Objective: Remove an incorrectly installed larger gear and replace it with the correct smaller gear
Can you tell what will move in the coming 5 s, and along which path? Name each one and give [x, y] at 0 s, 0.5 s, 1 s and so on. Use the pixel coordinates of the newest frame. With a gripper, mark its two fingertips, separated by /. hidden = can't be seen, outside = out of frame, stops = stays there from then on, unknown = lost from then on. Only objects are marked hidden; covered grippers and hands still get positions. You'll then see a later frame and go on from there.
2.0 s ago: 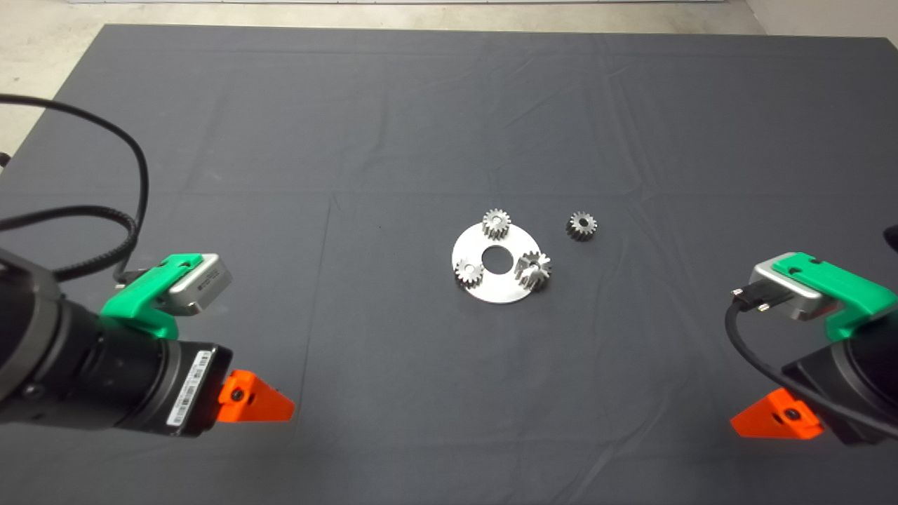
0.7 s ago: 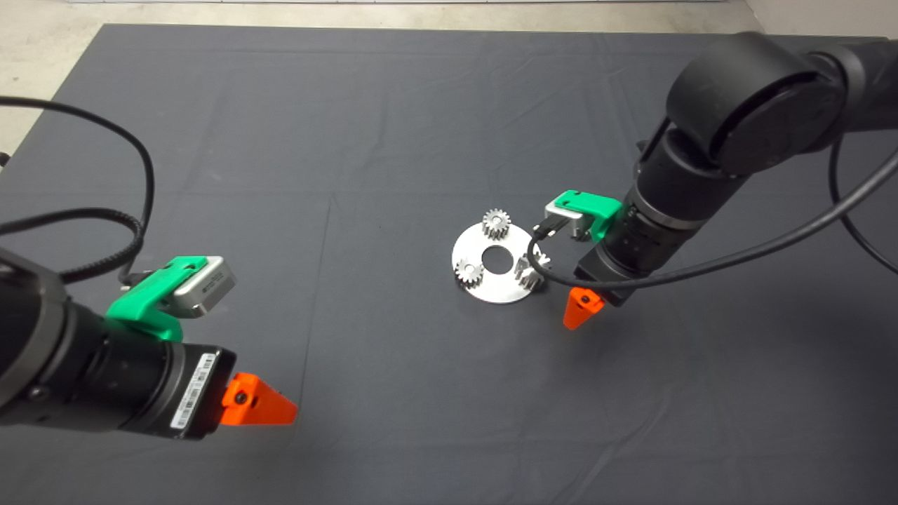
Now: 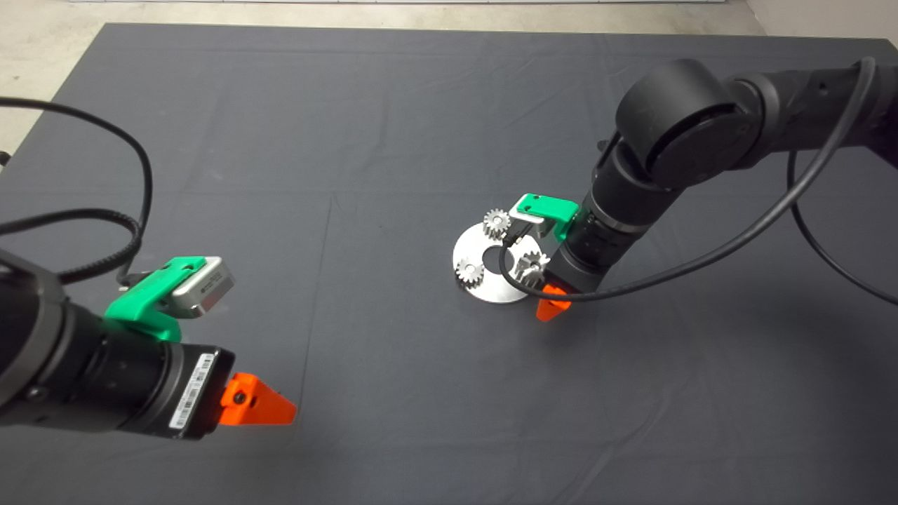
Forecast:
robot's right gripper: [548, 313]/[582, 264] [539, 301]/[573, 254] [534, 298]/[571, 255] [528, 298]/[564, 257] [520, 290]/[557, 250] [518, 294]/[555, 256] [519, 294]/[554, 258] [520, 290]/[551, 258] [522, 285]/[549, 257] stops

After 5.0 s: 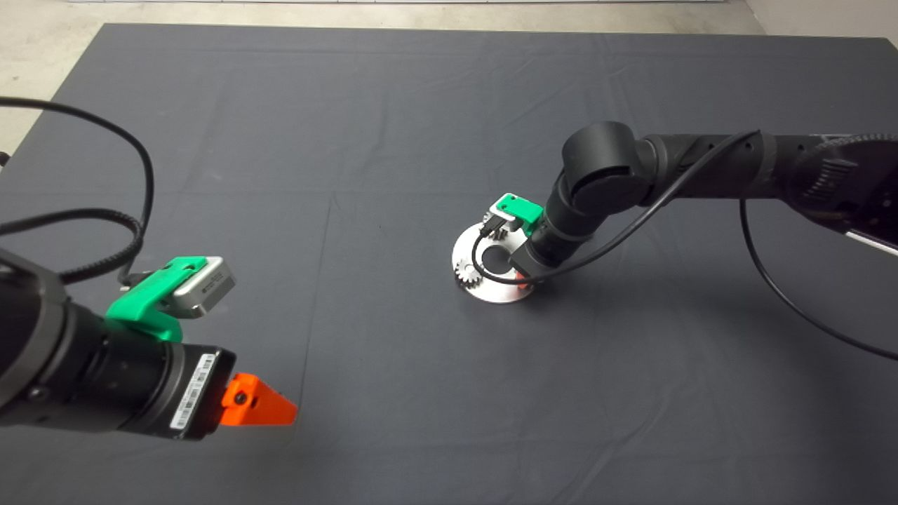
robot's right gripper: [524, 280]/[545, 259] [524, 279]/[543, 260] [522, 280]/[541, 261] [522, 280]/[540, 261] [522, 281]/[540, 261] [523, 276]/[542, 256] [525, 267]/[544, 246] [547, 260]/[566, 239] [574, 258]/[594, 239] [605, 260]/[626, 242] [616, 280]/[636, 263]

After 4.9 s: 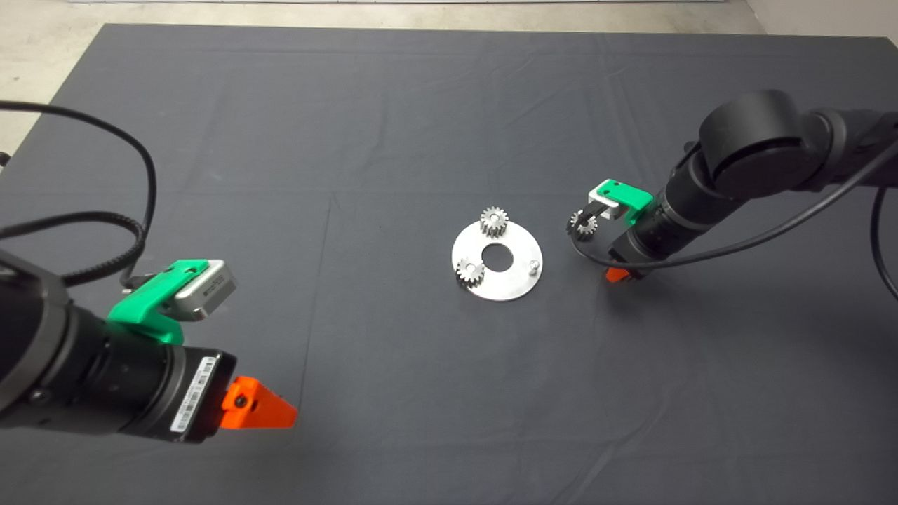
robot's right gripper: [616, 276]/[637, 259] [614, 296]/[635, 279] [614, 302]/[635, 286] [613, 304]/[634, 288] [610, 305]/[631, 289] [608, 297]/[630, 281] [607, 298]/[629, 281] [607, 299]/[629, 282] [606, 302]/[630, 283] [603, 305]/[631, 282] [615, 277]/[651, 249]

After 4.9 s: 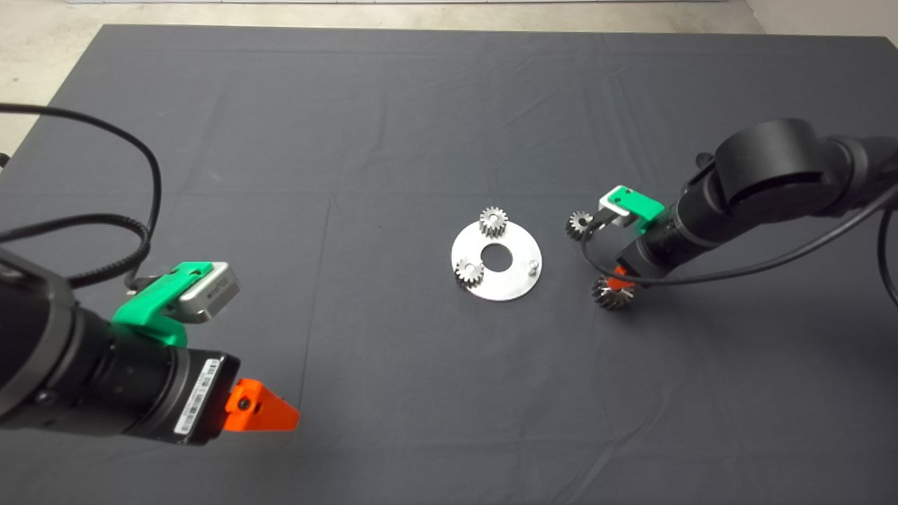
robot's left gripper: [208, 411]/[295, 421] [209, 415]/[296, 425] [219, 416]/[305, 430] [229, 417]/[314, 436] stops
robot's right gripper: [614, 288]/[647, 262] [616, 248]/[659, 222] [582, 229]/[631, 205] [572, 228]/[628, 210] [578, 224]/[635, 210] [582, 219]/[640, 208] [580, 229]/[637, 219] [578, 233]/[634, 221] [577, 254]/[630, 239] [577, 257]/[629, 242] [566, 238]/[617, 226]

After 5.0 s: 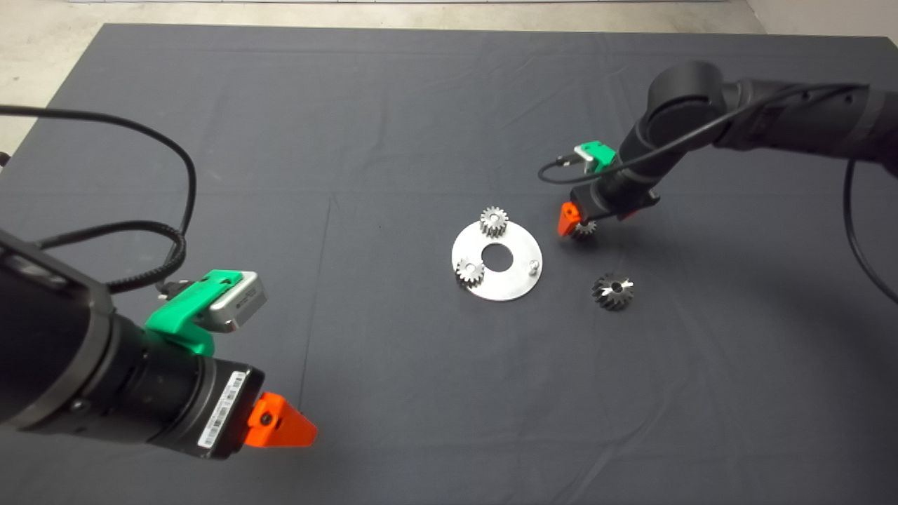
robot's right gripper: [566, 238]/[617, 226] [569, 217]/[621, 205] [553, 212]/[603, 203] [551, 215]/[601, 206] [560, 216]/[611, 207] [563, 222]/[614, 212] [562, 228]/[612, 218] stops

